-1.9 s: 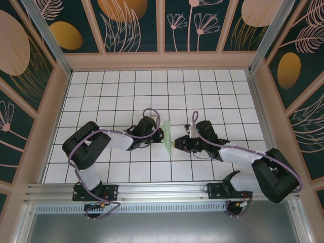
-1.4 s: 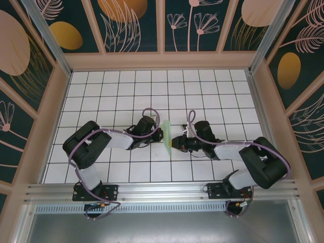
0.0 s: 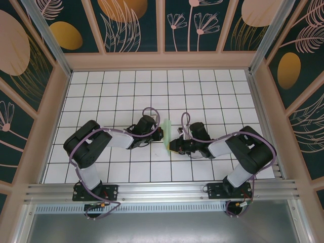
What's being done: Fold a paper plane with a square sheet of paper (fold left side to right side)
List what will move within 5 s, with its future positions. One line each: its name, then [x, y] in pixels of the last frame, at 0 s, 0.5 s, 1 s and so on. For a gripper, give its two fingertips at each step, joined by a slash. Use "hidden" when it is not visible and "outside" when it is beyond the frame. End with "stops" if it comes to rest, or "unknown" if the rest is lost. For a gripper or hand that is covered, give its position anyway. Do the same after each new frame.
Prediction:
robot's left gripper: [162, 133]/[162, 133] [162, 133]/[162, 133] [162, 133]/[162, 133] [162, 132]/[162, 132] [161, 132]/[162, 132] [159, 126]/[162, 126] [167, 133]/[169, 133] [167, 133]/[169, 133] [167, 130]/[169, 130] [164, 126]/[168, 126] [159, 130]/[166, 130]

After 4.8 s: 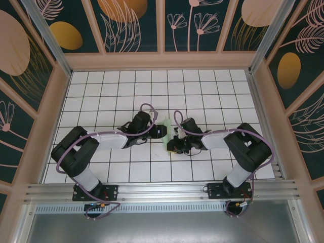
robot's left gripper: [159, 130]/[166, 130] [163, 130]/[165, 130] [163, 130]/[164, 130] [163, 131]/[164, 131] [164, 130]/[165, 130] [164, 130]/[165, 130] [166, 129]/[167, 129] stops
robot's right gripper: [167, 150]/[169, 151] [167, 150]/[169, 151] [167, 150]/[169, 151] [167, 150]/[169, 151] [167, 150]/[169, 151] [167, 151]/[169, 151] [167, 149]/[169, 149] [167, 149]/[169, 150] [168, 151]/[170, 151] [168, 156]/[170, 156] [177, 139]/[178, 140]

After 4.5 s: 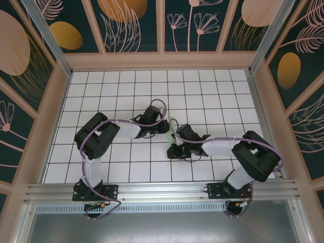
robot's left gripper: [167, 127]/[168, 127] [167, 127]/[168, 127] [167, 127]/[168, 127] [167, 127]/[168, 127] [166, 126]/[169, 126] [158, 120]/[163, 120] [169, 131]/[172, 131] [169, 130]/[172, 130] stops
robot's right gripper: [168, 156]/[170, 156] [176, 139]/[178, 140] [171, 140]/[172, 140] [172, 142]/[174, 143] [172, 143]/[174, 143] [172, 143]/[174, 143] [172, 143]/[174, 143] [172, 143]/[174, 143] [172, 143]/[174, 143] [170, 141]/[172, 141] [171, 146]/[173, 146]

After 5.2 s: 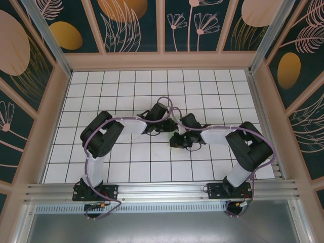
robot's left gripper: [171, 127]/[174, 127] [172, 125]/[175, 125] [171, 121]/[173, 121] [171, 121]/[173, 121] [171, 121]/[173, 121] [171, 121]/[174, 121] [169, 123]/[173, 123] [173, 130]/[177, 130] [174, 135]/[178, 136] stops
robot's right gripper: [171, 146]/[172, 146] [171, 146]/[173, 146] [183, 125]/[185, 126] [176, 108]/[177, 109] [171, 111]/[172, 112] [173, 115]/[174, 116] [173, 115]/[174, 116] [173, 115]/[174, 116] [173, 115]/[174, 116] [176, 107]/[178, 108] [172, 119]/[173, 120]

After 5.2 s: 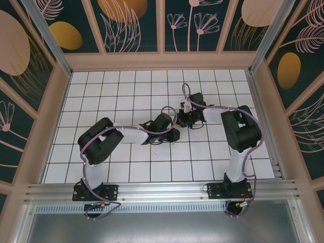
green folded paper: [174, 125] [174, 125] [174, 124] [174, 123] [174, 122] [174, 121] [175, 120] stops
robot's left gripper: [175, 135]/[178, 136] [175, 136]/[178, 136] [174, 135]/[178, 136] [174, 135]/[177, 135] [174, 135]/[177, 135] [173, 139]/[177, 140] [174, 145]/[178, 146] [167, 141]/[173, 142] [143, 131]/[153, 130] [134, 135]/[145, 133] [134, 135]/[145, 134]
robot's right gripper: [172, 123]/[172, 123] [173, 123]/[174, 124] [174, 118]/[176, 119] [175, 115]/[177, 116] [178, 110]/[179, 111] [177, 110]/[179, 110] [178, 107]/[179, 108] [179, 103]/[182, 104] [174, 98]/[180, 99] [166, 117]/[172, 116] [173, 115]/[179, 114]

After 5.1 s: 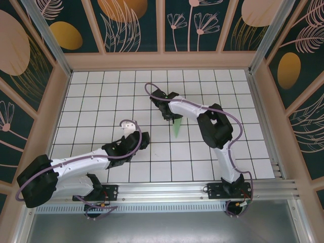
green folded paper: [176, 118] [178, 123] [177, 133] [178, 134] [178, 134] [179, 134] [174, 128] [169, 120] [165, 119] [163, 119] [162, 118]
robot's right gripper: [174, 115]/[178, 114] [177, 117]/[177, 117] [176, 127]/[177, 127] [171, 130]/[179, 129] [175, 139]/[184, 138] [177, 138]/[182, 139] [176, 136]/[177, 136] [168, 126]/[169, 126] [164, 123]/[165, 123] [161, 125]/[164, 125] [159, 122]/[165, 122]

